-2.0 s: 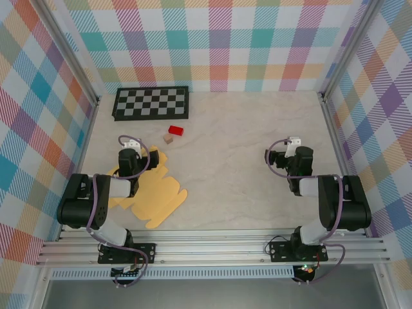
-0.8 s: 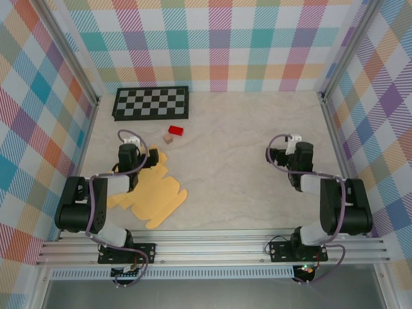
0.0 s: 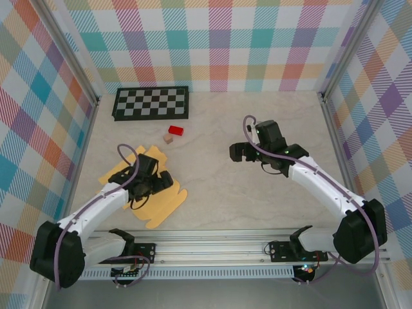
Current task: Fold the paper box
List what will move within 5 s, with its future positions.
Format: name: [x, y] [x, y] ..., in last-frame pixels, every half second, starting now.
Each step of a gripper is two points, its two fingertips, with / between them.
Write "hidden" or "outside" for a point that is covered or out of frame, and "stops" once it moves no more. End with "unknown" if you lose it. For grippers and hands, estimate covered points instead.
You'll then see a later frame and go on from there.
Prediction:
yellow paper box: [147, 185] [147, 185] [155, 183] [176, 179] [198, 176] [198, 176] [198, 176] [198, 134] [202, 150] [203, 153] [203, 156]
robot's left gripper: [146, 191]/[166, 181] [138, 177]/[157, 165] [155, 175]/[174, 166] [201, 169]/[221, 164] [175, 155]/[196, 147] [149, 177]/[166, 166] [161, 171]/[167, 168] [171, 126]/[171, 126] [179, 136]/[179, 136] [178, 141]/[179, 141] [177, 141]/[177, 141]
robot's right gripper: [234, 150]/[256, 147] [232, 154]/[253, 152] [232, 154]/[253, 152] [238, 152]/[261, 150] [241, 139]/[264, 137] [224, 145]/[242, 139] [218, 150]/[233, 142] [215, 131]/[222, 117] [217, 129]/[217, 115] [218, 132]/[217, 123] [222, 135]/[221, 128]

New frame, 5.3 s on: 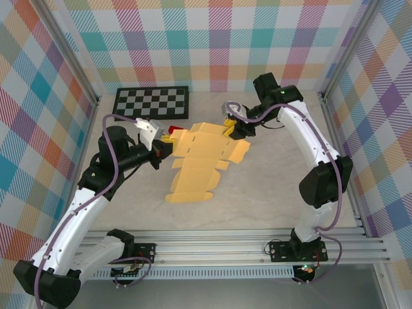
yellow paper box: [203, 158] [205, 156] [208, 155] [216, 158] [221, 160] [223, 161] [225, 165] [226, 168] [227, 172] [227, 173] [226, 176]
robot's left gripper: [176, 141]/[176, 141] [175, 140]/[175, 140] [158, 129]/[171, 135] [185, 120]/[195, 129] [201, 123]/[206, 131] [211, 130]/[212, 131] [207, 143]/[208, 143] [196, 146]/[196, 146] [203, 139]/[204, 138] [203, 144]/[210, 141] [213, 146]/[217, 143]
robot's right gripper: [225, 136]/[224, 130] [225, 135]/[225, 132] [231, 130]/[231, 130] [235, 137]/[236, 137] [238, 138]/[238, 138] [240, 137]/[240, 136] [241, 146]/[241, 146] [240, 145]/[240, 145] [239, 147]/[239, 147] stops

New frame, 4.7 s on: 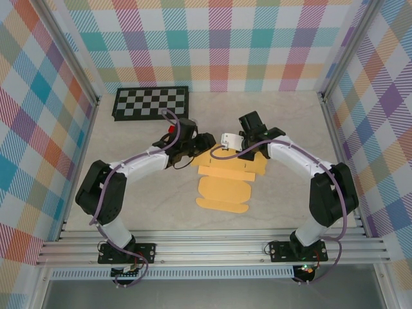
yellow paper box: [227, 174] [225, 177] [226, 176] [226, 173] [227, 172] [228, 173] [227, 177] [229, 183] [230, 182] [233, 186] [237, 185]
robot's left gripper: [207, 146]/[214, 142] [213, 146]/[216, 145] [202, 150]/[208, 147] [195, 175]/[204, 175] [197, 168]/[207, 169] [205, 163]/[209, 163] [211, 166]/[216, 165] [198, 161]/[206, 161] [168, 159]/[174, 159] [186, 164]/[192, 165] [200, 175]/[205, 178]
robot's right gripper: [238, 148]/[238, 148] [238, 150]/[238, 150] [238, 149]/[238, 149] [240, 149]/[240, 148] [240, 147]/[240, 147] [239, 148]/[239, 148] [239, 154]/[239, 154] stops

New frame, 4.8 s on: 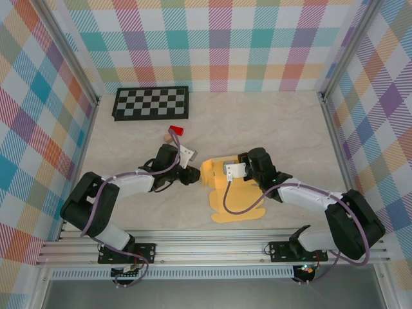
yellow paper box: [236, 185] [239, 185] [239, 183] [240, 183] [240, 184] [239, 183] [237, 181] [233, 181] [226, 180] stops
robot's left gripper: [196, 171]/[201, 174] [209, 176]/[214, 180] [207, 170]/[215, 174] [207, 170]/[216, 175] [208, 170]/[218, 175] [210, 170]/[220, 174] [209, 168]/[219, 171] [212, 164]/[215, 165] [209, 160]/[210, 160] stops
robot's right gripper: [239, 157]/[239, 157] [239, 156]/[239, 156] [240, 154]/[240, 154] [240, 156]/[240, 155] [241, 156]/[241, 156] [240, 157]/[240, 157] [240, 157]/[240, 156] [239, 159]/[239, 158] [242, 160]/[242, 157] [237, 148]/[240, 145] [230, 157]/[234, 154]

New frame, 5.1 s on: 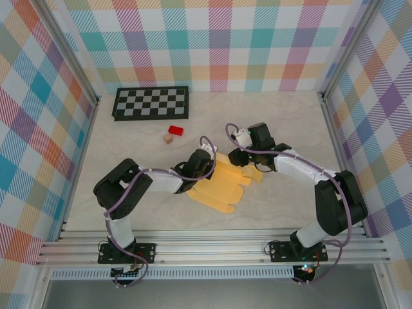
yellow paper box: [223, 179] [220, 177] [220, 177] [219, 176] [218, 174] [218, 172] [219, 168] [219, 166] [219, 165] stops
robot's left gripper: [209, 159]/[210, 160] [210, 157]/[211, 158] [204, 162]/[212, 167] [191, 159]/[200, 163] [204, 155]/[210, 158] [208, 152]/[209, 152] [207, 151]/[208, 151] [201, 151]/[202, 151] stops
robot's right gripper: [229, 157]/[234, 154] [227, 159]/[232, 155] [226, 159]/[231, 155] [227, 159]/[232, 156] [226, 159]/[231, 155] [224, 157]/[229, 154] [225, 153]/[231, 150] [229, 142]/[236, 140] [231, 150]/[240, 150] [227, 147]/[232, 148] [234, 147]/[241, 149]

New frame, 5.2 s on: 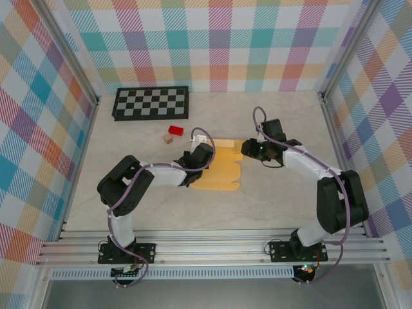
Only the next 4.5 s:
robot's right gripper: [243, 150]/[249, 152] [240, 154]/[247, 157] [238, 153]/[244, 155] [232, 148]/[236, 150] [227, 152]/[228, 153] [224, 151]/[227, 152] [225, 155]/[230, 156] [248, 129]/[255, 128] [251, 149]/[255, 144] [241, 155]/[243, 149]

